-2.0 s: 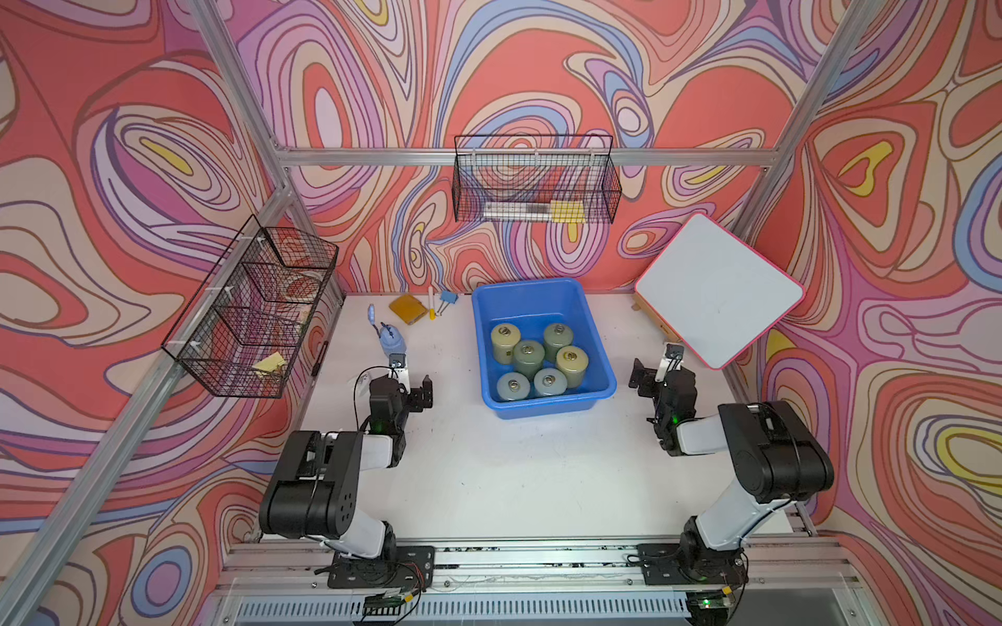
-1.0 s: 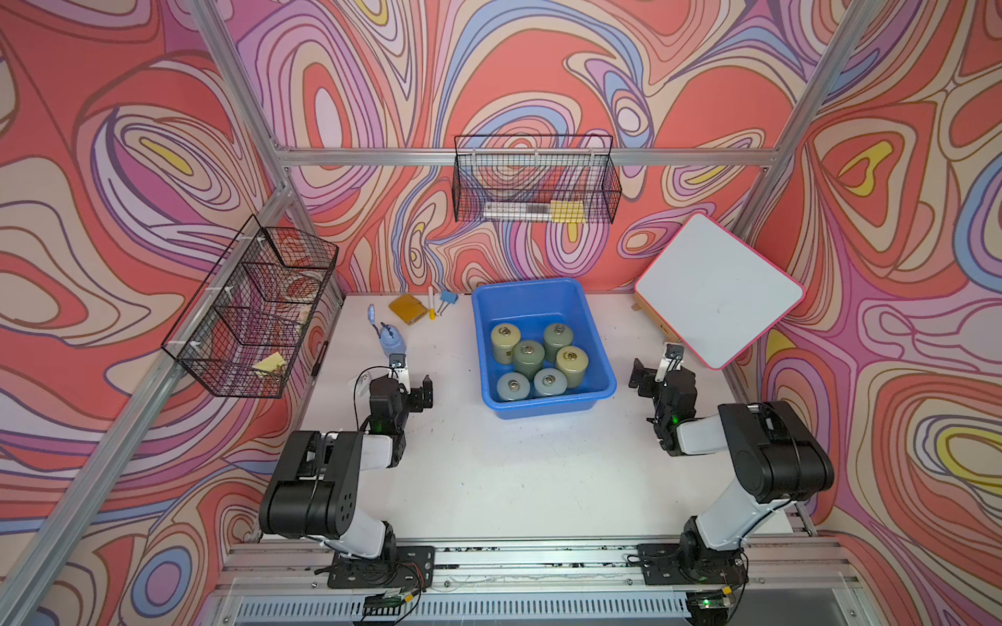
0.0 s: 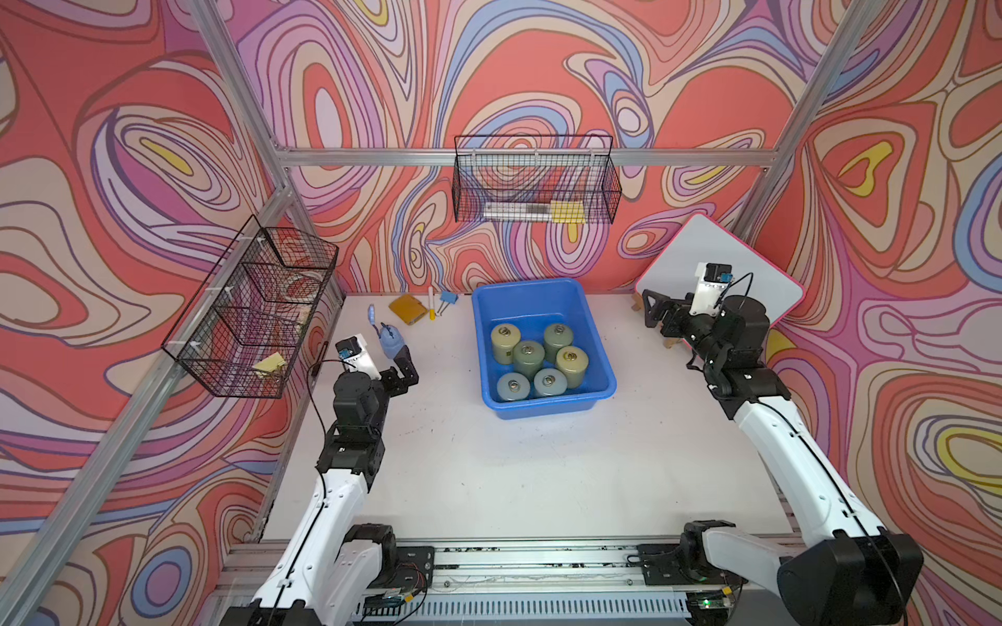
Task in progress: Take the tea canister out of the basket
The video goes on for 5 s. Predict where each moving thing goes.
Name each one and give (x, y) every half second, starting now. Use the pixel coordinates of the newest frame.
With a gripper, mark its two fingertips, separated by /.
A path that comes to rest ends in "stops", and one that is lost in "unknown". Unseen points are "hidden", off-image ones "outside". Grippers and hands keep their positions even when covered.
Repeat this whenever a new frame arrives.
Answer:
robot's left gripper: (367, 360)/(406, 348) (421, 374)/(454, 367) (427, 387)/(458, 381) stops
robot's right gripper: (646, 293)/(686, 296) (583, 319)/(619, 320) (558, 343)/(597, 341) (552, 347)/(590, 346) (551, 350)/(588, 351) (555, 354)/(592, 357) (554, 356)/(589, 359) (552, 358)/(584, 361) (553, 358)/(583, 361) (554, 344)/(584, 345) (557, 339)/(589, 340)

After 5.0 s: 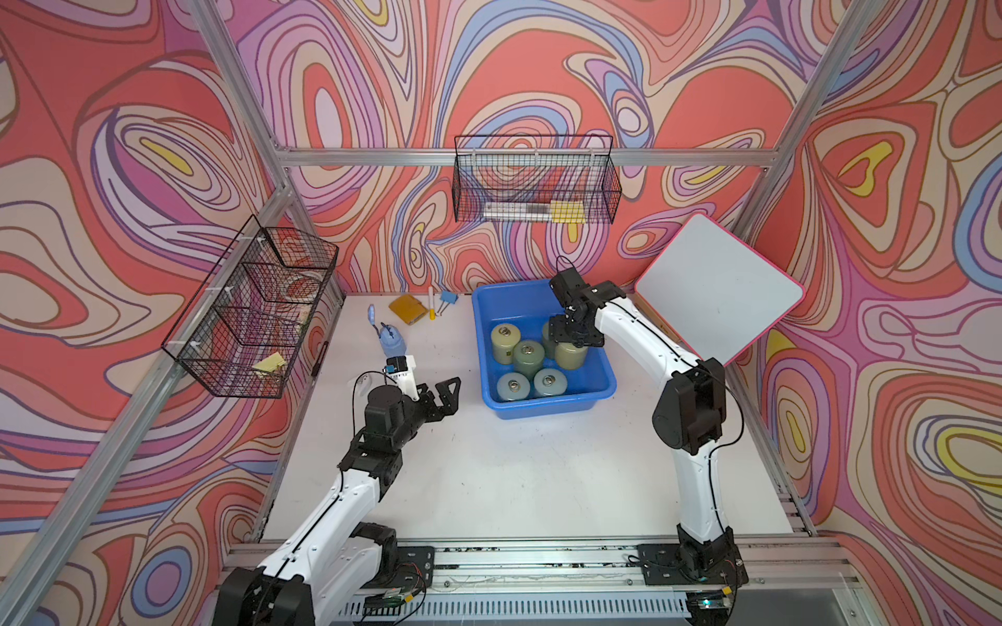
yellow-green tea canister: (570, 351) (580, 349) (595, 370) (609, 414) (609, 431) (598, 431) stops
robot's left gripper: (428, 386)/(459, 381) (427, 385)/(458, 380) (427, 385)/(458, 380) (427, 386)/(458, 380) (427, 386)/(458, 380) (427, 385)/(458, 380) (427, 386)/(458, 380) (427, 385)/(458, 380) (424, 370)/(456, 364) (448, 341)/(485, 335) (498, 340)/(538, 341)
robot's right gripper: (557, 339)/(588, 340) (566, 328)/(599, 331) (583, 354)/(620, 356) (597, 405)/(635, 407) (596, 419)/(632, 422) (585, 420)/(619, 422) (576, 425)/(610, 426) (570, 421)/(610, 423) (576, 392)/(618, 393) (594, 358)/(638, 359) (611, 355)/(656, 358)

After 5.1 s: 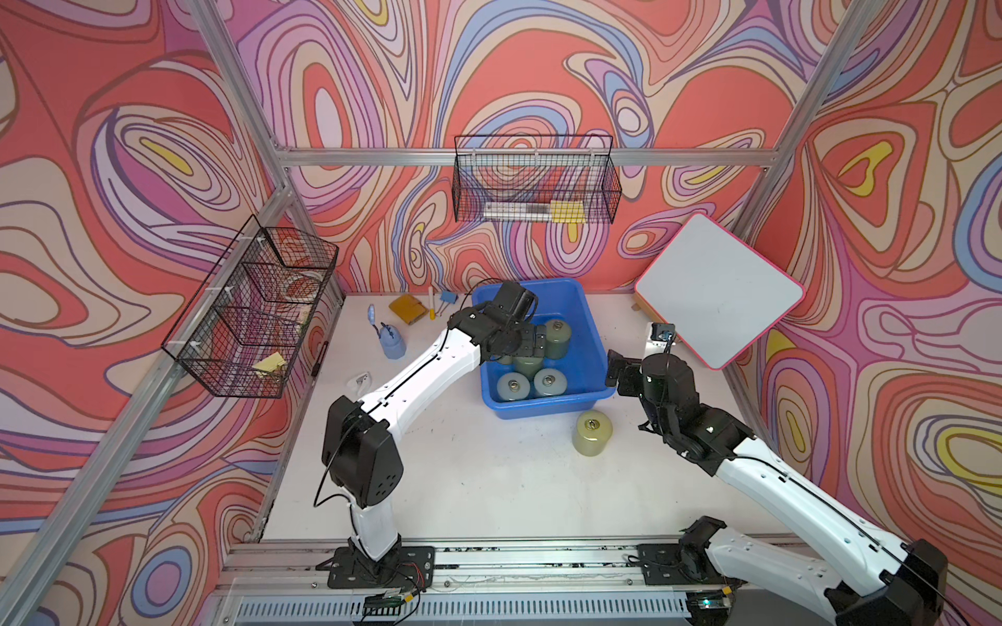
green tea canister: (528, 358) (528, 358) (528, 358) (528, 358) (528, 358) (528, 358) (528, 355) (529, 346) (524, 346) (518, 365) (517, 399)
robot's left gripper: (501, 341)/(541, 343) (503, 344)/(540, 346) (505, 356)/(541, 357) (513, 356)/(549, 355) (516, 352)/(549, 352) (518, 352)/(545, 352) (515, 353)/(545, 354) (514, 333)/(547, 334) (506, 326)/(541, 328) (497, 350)/(534, 355) (504, 390)/(542, 400)

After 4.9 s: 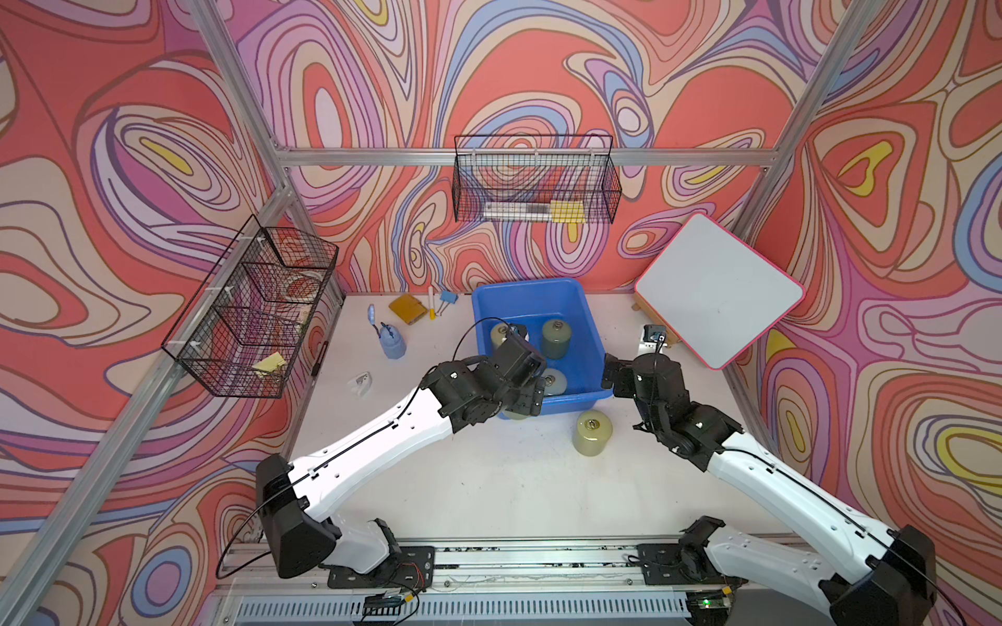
green tea canister: (517, 399) hidden hidden hidden hidden (553, 441) stops
robot's left gripper: (500, 381)/(538, 389) (525, 408)/(562, 419) (540, 421)/(575, 433) (542, 426)/(575, 439) (540, 428)/(575, 442) (539, 420)/(579, 435) (530, 384)/(575, 399) (498, 360)/(539, 374) (506, 361)/(541, 375) (502, 370)/(537, 385) (498, 378)/(532, 394)

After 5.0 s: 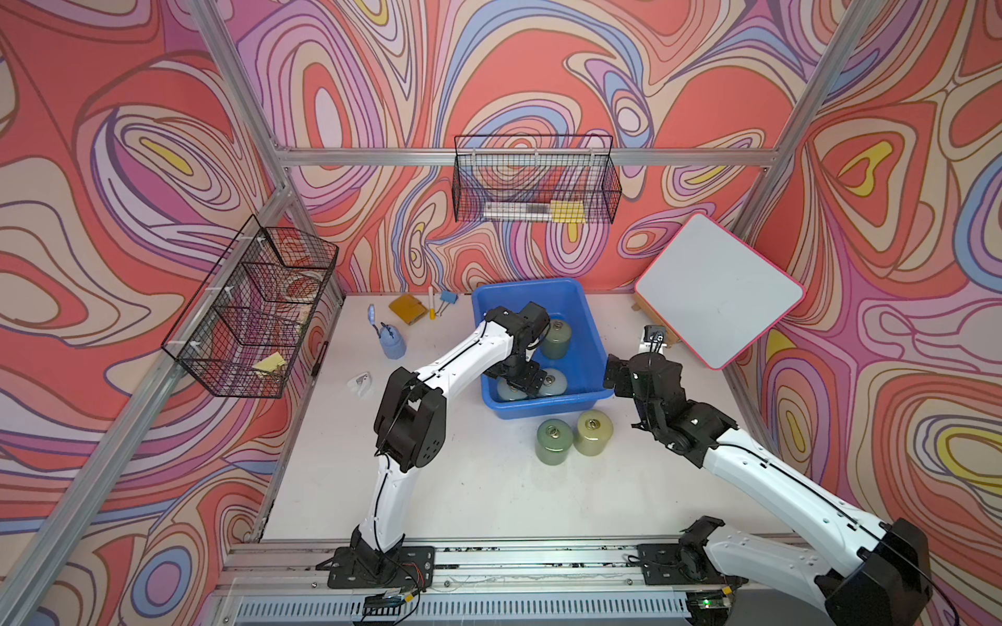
grey-blue tea canister: (514, 388) (514, 388) (512, 387) (508, 382) (507, 378) (509, 368) (508, 367) (504, 374) (499, 381) (493, 422) (500, 439)
robot's left gripper: (498, 378)/(532, 393) (501, 381)/(530, 395) (501, 381)/(530, 394) (495, 370)/(524, 381) (495, 369)/(524, 379) (496, 358)/(526, 369) (494, 344)/(526, 354) (491, 340)/(524, 349) (477, 356)/(513, 366) (473, 403)/(510, 419) (479, 432)/(515, 447)

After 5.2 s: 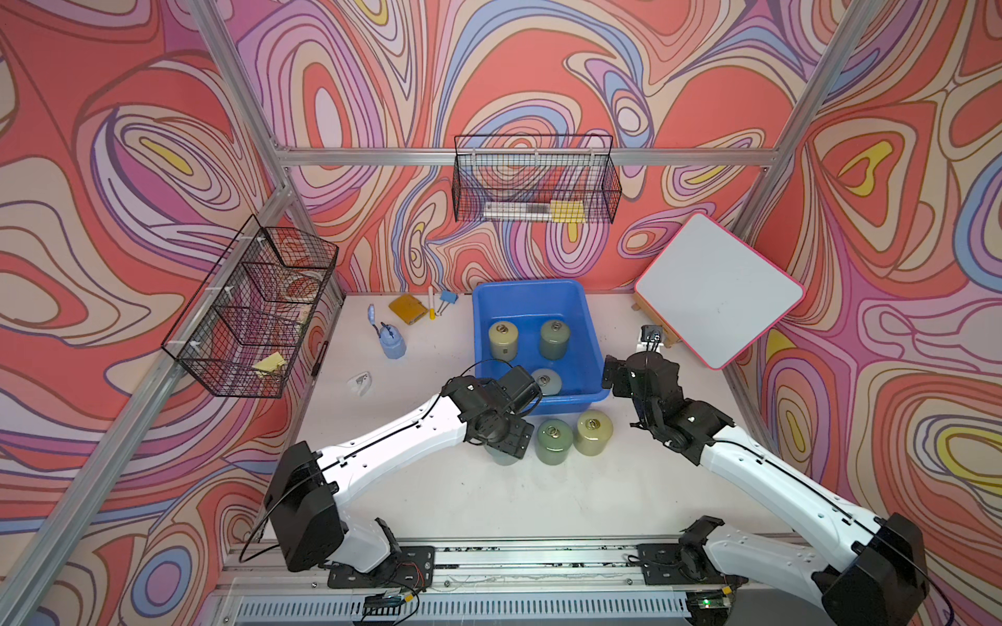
robot's left gripper: (487, 430)/(521, 444) (494, 430)/(528, 444) (497, 432)/(530, 446) (498, 424)/(537, 439) (478, 407)/(519, 418) (452, 405)/(491, 418) stops
robot's right gripper: (609, 358)/(654, 362) (610, 358)/(654, 362) (610, 357)/(655, 361) (604, 360)/(648, 362) (560, 364)/(598, 360) (539, 377)/(575, 373) (528, 384)/(564, 378) (529, 387)/(560, 382) (533, 386)/(563, 380) (539, 382)/(569, 376) (542, 377)/(572, 371)

